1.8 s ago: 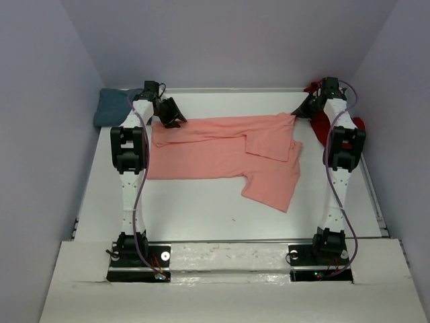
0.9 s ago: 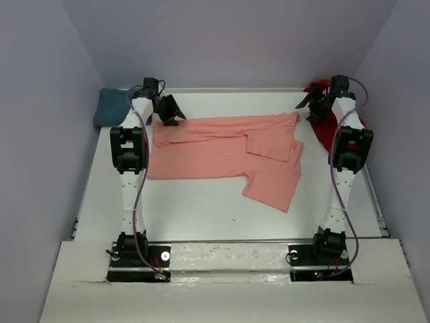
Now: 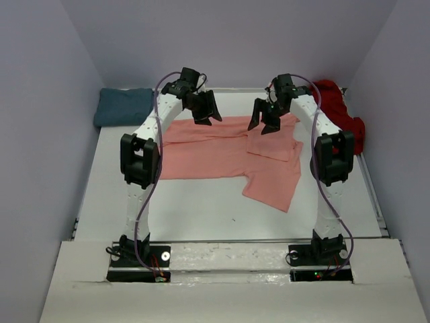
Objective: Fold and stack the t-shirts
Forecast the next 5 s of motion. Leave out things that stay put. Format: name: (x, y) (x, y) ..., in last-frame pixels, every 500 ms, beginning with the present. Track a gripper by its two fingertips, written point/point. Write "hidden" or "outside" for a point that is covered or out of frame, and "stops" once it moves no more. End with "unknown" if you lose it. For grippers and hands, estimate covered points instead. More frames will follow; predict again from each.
robot's left gripper: (211, 123)/(221, 119) (206, 134)/(216, 130) (209, 130)/(218, 127) (208, 124)/(217, 120) (194, 124)/(203, 119) (191, 124)/(200, 119) stops
robot's right gripper: (249, 129)/(262, 133) (251, 145)/(264, 145) (249, 149)/(260, 149) (244, 149)/(253, 148) (247, 152)/(247, 152) (248, 152)/(248, 152) (245, 153)/(254, 152) (246, 151)/(252, 150) (250, 151)/(250, 151) (251, 153)/(251, 153) (251, 155)/(251, 155)

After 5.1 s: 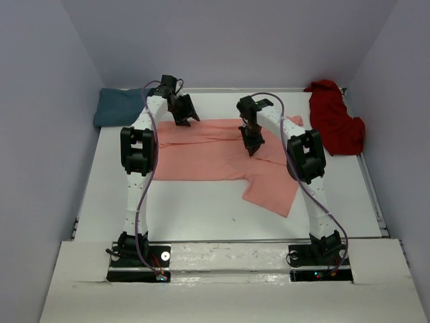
robot's left gripper: (191, 125)/(200, 120) (189, 130)/(197, 126) (189, 130)/(197, 125) (189, 130)/(197, 125) (188, 130)/(197, 125) (185, 118)/(193, 112) (190, 110)/(199, 104) (224, 122)/(232, 117) (236, 123)/(242, 117) (235, 128)/(241, 121) (232, 128)/(237, 121)
robot's right gripper: (251, 155)/(251, 155) (252, 155)/(252, 155) (253, 155)/(253, 155) (250, 164)/(250, 164) (242, 162)/(254, 160) (257, 141)/(269, 143) (277, 140)/(287, 146) (287, 140)/(297, 146) (295, 151)/(304, 157) (296, 156)/(302, 160) (297, 157)/(297, 157)

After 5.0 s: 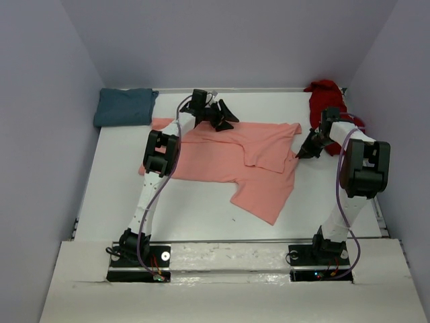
robot's left gripper: (232, 128)/(237, 121) (223, 125)/(229, 118) (207, 120)/(213, 112) (204, 119)/(210, 112) (160, 99)/(168, 91) (147, 159)/(155, 149) (137, 175)/(145, 165) (137, 178)/(145, 168) (138, 177)/(145, 168) (143, 172)/(145, 169) (143, 170)/(146, 167)
robot's right gripper: (297, 157)/(297, 157) (299, 159)/(299, 159) (302, 166)/(302, 166) (297, 161)/(306, 168) (293, 153)/(302, 161) (295, 160)/(303, 168) (293, 177)/(302, 186) (292, 176)/(302, 184) (284, 174)/(296, 179) (273, 183)/(286, 185) (276, 220)/(289, 223)

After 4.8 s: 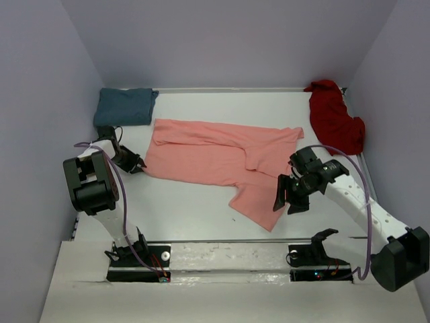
robot's left gripper: (143, 170)/(145, 167) (143, 170)/(146, 167) (143, 169)/(146, 166) (144, 166)/(147, 162) (145, 165)/(148, 161) (146, 163)/(147, 163) (147, 163)/(147, 163) (147, 164)/(147, 163) (148, 163)/(148, 163) (148, 164)/(148, 164) (145, 158)/(145, 158)
robot's right gripper: (274, 210)/(287, 213) (272, 224)/(286, 225) (266, 217)/(279, 218) (267, 225)/(279, 227) (266, 225)/(278, 227) (265, 225)/(275, 227) (265, 225)/(275, 227) (266, 226)/(274, 227) (270, 227)/(270, 227) (266, 217)/(266, 217) (262, 195)/(262, 195)

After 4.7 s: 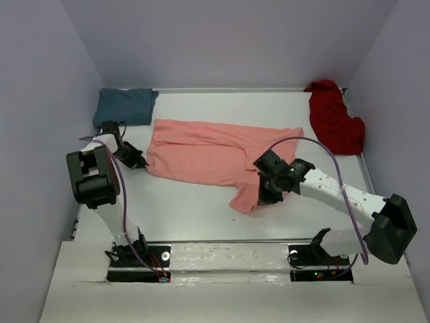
pink t-shirt: (228, 160) (227, 155) (226, 150) (226, 145) (227, 143) (229, 141) stops
robot's left gripper: (148, 165)/(148, 165) (142, 148)/(142, 148) (143, 147)/(143, 147) (142, 139)/(142, 139) (143, 135)/(143, 135) (149, 119)/(149, 119) (155, 119)/(155, 119) (152, 114)/(152, 114) (152, 119)/(152, 119) stops
robot's right gripper: (261, 203)/(261, 203) (262, 182)/(262, 182) (275, 158)/(275, 158) (283, 141)/(283, 141) (288, 133)/(288, 133) (287, 132)/(287, 132) (291, 126)/(291, 126) (296, 125)/(296, 125) (297, 122)/(297, 122) (296, 125)/(296, 125) (293, 128)/(293, 128)

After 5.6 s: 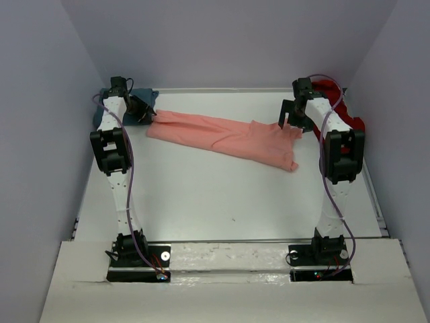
robot's left gripper: (152, 121)/(156, 115) (150, 121)/(157, 109) (149, 120)/(157, 109) (167, 128)/(167, 128) (167, 127)/(167, 127) (171, 129)/(171, 129) (172, 128)/(172, 128) (171, 128)/(171, 128) (168, 125)/(168, 125) stops
robot's right gripper: (285, 128)/(304, 131) (285, 134)/(304, 139) (284, 151)/(301, 157) (283, 160)/(297, 165) (283, 161)/(295, 165) (286, 163)/(289, 164) (287, 163)/(287, 163) (290, 159)/(290, 159) (300, 162)/(300, 162) (297, 160)/(308, 164) (289, 148)/(303, 156)

